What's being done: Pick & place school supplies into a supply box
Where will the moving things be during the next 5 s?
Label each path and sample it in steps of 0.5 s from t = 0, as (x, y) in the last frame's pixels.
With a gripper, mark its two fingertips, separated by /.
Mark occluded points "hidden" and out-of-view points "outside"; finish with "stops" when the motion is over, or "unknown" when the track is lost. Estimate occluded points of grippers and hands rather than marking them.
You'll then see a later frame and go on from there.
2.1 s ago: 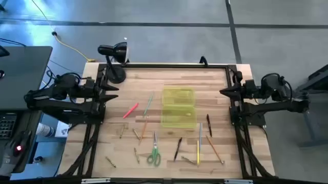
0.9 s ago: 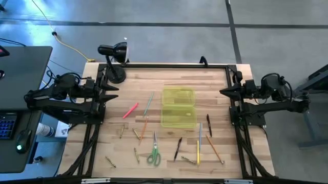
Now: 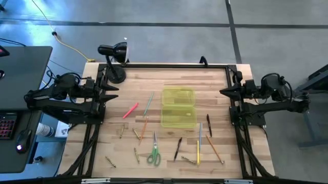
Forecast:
robot's left gripper: (120, 89)/(119, 96) (120, 89)/(119, 96) (120, 89)/(119, 96) (121, 90)/(120, 97) (121, 90)/(120, 97) (121, 89)/(120, 96) (126, 89)/(125, 96) (134, 82)/(135, 88) (135, 86)/(137, 92) stops
robot's right gripper: (219, 92)/(219, 92) (219, 92)/(219, 92) (219, 92)/(219, 92) (219, 91)/(219, 91) (219, 91)/(219, 91) (221, 88)/(221, 88) (219, 88)/(219, 88) (208, 86)/(208, 86) (201, 82)/(202, 80) (199, 86)/(200, 83) (202, 94)/(203, 90)

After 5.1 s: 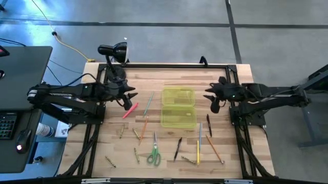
black pen: (209, 125) (209, 125) (209, 125) (210, 125) (211, 124) (212, 123) (196, 111) (187, 111) (184, 112) stops
robot's left gripper: (136, 88)/(138, 93) (134, 85)/(137, 90) (134, 85)/(137, 90) (134, 85)/(137, 90) (134, 85)/(137, 90) (134, 85)/(137, 90) (135, 85)/(138, 89) (135, 84)/(139, 89) (135, 84)/(139, 89) (135, 84)/(139, 89) (137, 97)/(140, 100)
robot's right gripper: (204, 96)/(205, 92) (214, 117)/(216, 114) (210, 119)/(213, 117) (208, 121)/(211, 119) (207, 123)/(210, 121) (209, 120)/(209, 119) (189, 107)/(189, 107) (179, 112)/(179, 112) (181, 114)/(181, 113) (181, 114)/(181, 111) (178, 111)/(178, 107)

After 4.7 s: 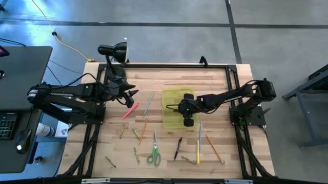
pink highlighter: (131, 110) (131, 110) (131, 110) (131, 110) (131, 110) (147, 108) (163, 111) (173, 117) (178, 121) stops
robot's left gripper: (136, 86)/(139, 91) (138, 100)/(142, 104) (130, 106)/(134, 110) (130, 108)/(133, 112) (131, 109)/(133, 111) (149, 106)/(150, 107) (170, 114)/(170, 114) (182, 118)/(182, 119) (179, 119)/(179, 121) (175, 113)/(175, 115) (146, 91)/(147, 93)
robot's right gripper: (180, 113)/(180, 110) (178, 108)/(178, 105) (178, 107)/(179, 103) (178, 107)/(179, 104) (178, 107)/(179, 103) (179, 107)/(179, 103) (191, 96)/(192, 92) (200, 94)/(201, 91) stops

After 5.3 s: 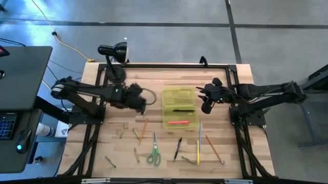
teal pen: (148, 105) (148, 105) (148, 105) (148, 105) (148, 105) (148, 105) (148, 105) (148, 105) (148, 105) (149, 106) (156, 108)
robot's left gripper: (135, 93)/(136, 95) (143, 114)/(144, 116) (142, 114)/(143, 116) (142, 117)/(143, 118) (143, 110)/(144, 112) (145, 114)/(146, 116) (143, 110)/(148, 114) (143, 113)/(147, 115) (142, 114)/(146, 116) (142, 113)/(146, 115) (145, 113)/(146, 114)

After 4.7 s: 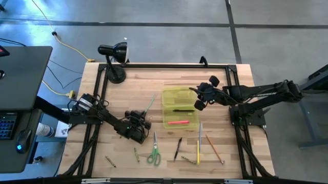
teal pen: (149, 106) (160, 109) (171, 113) (179, 114) (179, 118) (180, 114) stops
robot's left gripper: (144, 113)/(145, 114) (147, 113)/(147, 114) (154, 115)/(154, 116) (170, 116)/(170, 117) (171, 117)/(171, 121) (173, 115)/(174, 120) (171, 100)/(171, 105) (153, 90)/(154, 94) stops
robot's right gripper: (194, 91)/(196, 88) (194, 91)/(196, 88) (194, 91)/(196, 88) (194, 91)/(196, 88) (194, 91)/(196, 88) (193, 94)/(195, 91) (200, 111)/(202, 108) (211, 130)/(212, 128) (209, 143)/(211, 140) stops

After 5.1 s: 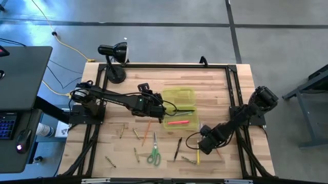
wooden pencil with eraser: (216, 148) (216, 147) (209, 140) (197, 127) (185, 114) stops
robot's left gripper: (152, 90)/(153, 94) (152, 90)/(153, 94) (152, 90)/(153, 94) (148, 88)/(149, 93) (145, 87)/(147, 92) (145, 88)/(147, 92) (145, 88)/(147, 92) (145, 90)/(147, 94) stops
robot's right gripper: (210, 141)/(210, 140) (210, 142)/(210, 141) (195, 127)/(195, 127) (182, 106)/(182, 106) (181, 115)/(181, 115) (181, 115)/(181, 111) (182, 119)/(183, 115) (199, 137)/(201, 134) (204, 135)/(207, 133) (203, 134)/(206, 132) (207, 133)/(209, 131)

